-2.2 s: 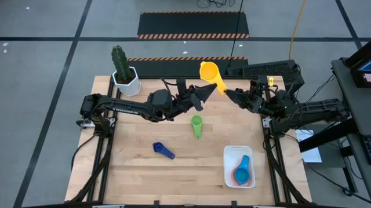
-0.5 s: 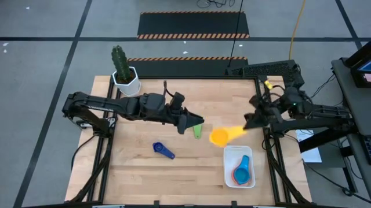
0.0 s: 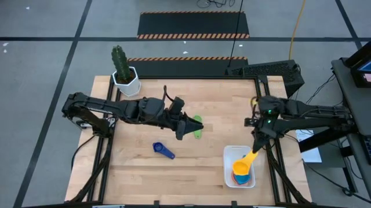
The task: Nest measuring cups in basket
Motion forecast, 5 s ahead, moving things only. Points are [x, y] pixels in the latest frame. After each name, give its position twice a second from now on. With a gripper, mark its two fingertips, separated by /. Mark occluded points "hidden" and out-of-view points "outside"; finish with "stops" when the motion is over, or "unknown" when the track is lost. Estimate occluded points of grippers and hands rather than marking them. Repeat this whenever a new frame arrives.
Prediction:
yellow measuring cup: [243, 164] [242, 167] [243, 171] stops
robot's left gripper: [203, 124]/[204, 126] [202, 125]/[203, 127] [202, 125]/[203, 127] [202, 125]/[203, 127] [202, 125]/[203, 127] [202, 125]/[203, 127] [202, 124]/[203, 127] [201, 120]/[203, 123] [201, 114]/[203, 116] [200, 116]/[202, 119] [192, 119]/[195, 121]
robot's right gripper: [254, 152]/[254, 152] [248, 157]/[248, 157] [251, 160]/[251, 160] [249, 161]/[249, 161] [248, 163]/[248, 162] [244, 161]/[244, 160] [242, 156]/[241, 153] [237, 153]/[238, 150] [236, 158]/[236, 158] [240, 160]/[240, 160] [240, 158]/[240, 158]

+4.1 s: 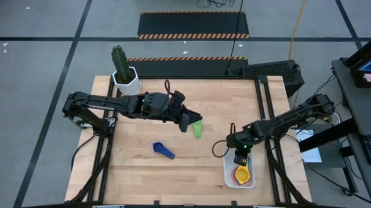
green measuring cup: [197, 126] [197, 126] [198, 126] [198, 127] [200, 125] [202, 124] [203, 123] [202, 121] [203, 121] [204, 122] [206, 120]
robot's left gripper: [201, 115]/[202, 117] [199, 117]/[201, 119] [190, 120]/[194, 122] [196, 126]/[202, 127] [192, 131]/[200, 132] [194, 131]/[202, 133] [202, 132]/[209, 133] [199, 119]/[206, 123] [199, 122]/[200, 131] [201, 126]/[201, 133] [200, 128]/[200, 129]
robot's right gripper: [237, 159]/[237, 159] [240, 160]/[240, 160] [241, 158]/[241, 158] [246, 154]/[246, 154] [252, 154]/[252, 154] [254, 154]/[254, 154] [253, 154]/[253, 154] [250, 152]/[250, 152] [246, 151]/[246, 151] [243, 150]/[243, 150] [240, 149]/[240, 149]

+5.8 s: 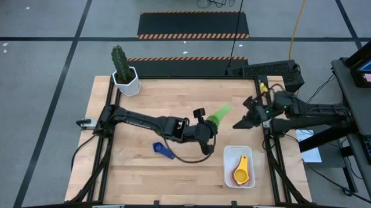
green measuring cup: [218, 116] [220, 127] [220, 130] [220, 129] [221, 132] [230, 143] [238, 156] [243, 166] [244, 172] [245, 175] [244, 176]
robot's left gripper: [217, 128]/[217, 128] [219, 141]/[219, 141] [219, 141]/[219, 141] [217, 138]/[217, 139] [217, 136]/[217, 141] [213, 145]/[216, 156] [209, 150]/[213, 156] [209, 157]/[212, 163] [208, 162]/[211, 168] [208, 163]/[210, 169] [210, 157]/[212, 163]
robot's right gripper: [233, 129]/[232, 130] [237, 125]/[235, 128] [231, 122]/[230, 124] [229, 122]/[228, 123] [230, 125]/[230, 125] [240, 133]/[240, 133] [246, 145]/[246, 145] [251, 157]/[251, 157] [250, 165]/[250, 165] stops

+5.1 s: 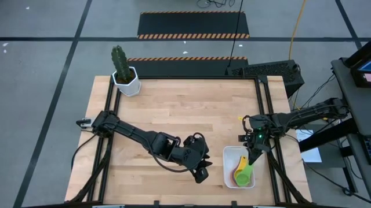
robot's left gripper: [210, 157]/[212, 163] [210, 155]/[212, 161] [211, 153]/[213, 159] [211, 152]/[213, 157] [211, 150]/[214, 155] [190, 146]/[193, 151] [165, 148]/[168, 152] [154, 144]/[154, 149] [157, 147]/[155, 151] [153, 147]/[149, 150] [154, 149]/[151, 152]
robot's right gripper: [248, 166]/[248, 166] [248, 166]/[247, 165] [245, 164]/[245, 163] [242, 161]/[242, 159] [243, 157]/[242, 155] [242, 154]/[242, 151] [231, 147]/[231, 146] [227, 145]/[228, 145] [226, 143]/[226, 142] stops

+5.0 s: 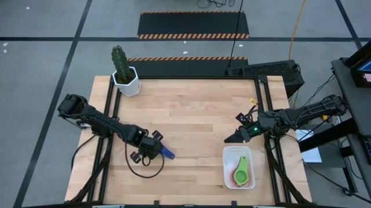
dark blue measuring cup: [163, 150] [165, 148] [171, 145] [181, 134] [191, 122] [196, 123] [196, 122] [196, 122] [201, 126] [219, 141] [235, 154]
robot's left gripper: [154, 149]/[151, 152] [157, 150]/[154, 153] [163, 148]/[163, 148] [177, 143]/[177, 144] [183, 126]/[183, 126] [190, 130]/[190, 131] [192, 129]/[192, 130] [192, 129]/[192, 130] [193, 129]/[193, 136] [190, 141]/[193, 150] [189, 145]/[193, 154]
robot's right gripper: [224, 141]/[225, 141] [224, 141]/[225, 141] [224, 141]/[224, 141] [220, 134]/[220, 135] [213, 122]/[213, 123] [209, 114]/[208, 117] [207, 118]/[207, 120] [207, 119]/[207, 119] [210, 119]/[210, 119] [229, 132]/[229, 132] [247, 146]/[247, 146]

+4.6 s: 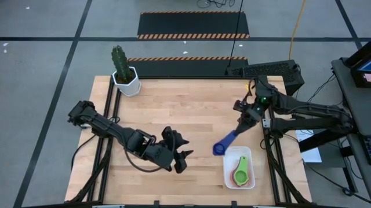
dark blue measuring cup: [224, 144] [239, 158] [246, 168] [246, 175] [243, 175] [242, 174] stops
robot's left gripper: [189, 142]/[193, 150] [189, 145]/[193, 154] [191, 148]/[194, 156] [192, 148]/[195, 157] [192, 145]/[196, 154] [193, 143]/[197, 152] [194, 141]/[197, 149] [195, 138]/[198, 146] [192, 135]/[194, 140] [196, 140]/[196, 140] [191, 140]/[191, 141]
robot's right gripper: [233, 135]/[233, 135] [250, 149]/[250, 149] [254, 160]/[254, 160] [252, 165]/[252, 165] [247, 164]/[247, 164] [245, 164]/[244, 163] [244, 160]/[244, 158] [245, 154]/[245, 152] [233, 139]/[233, 138] [228, 131]/[228, 131] [223, 126]/[223, 126]

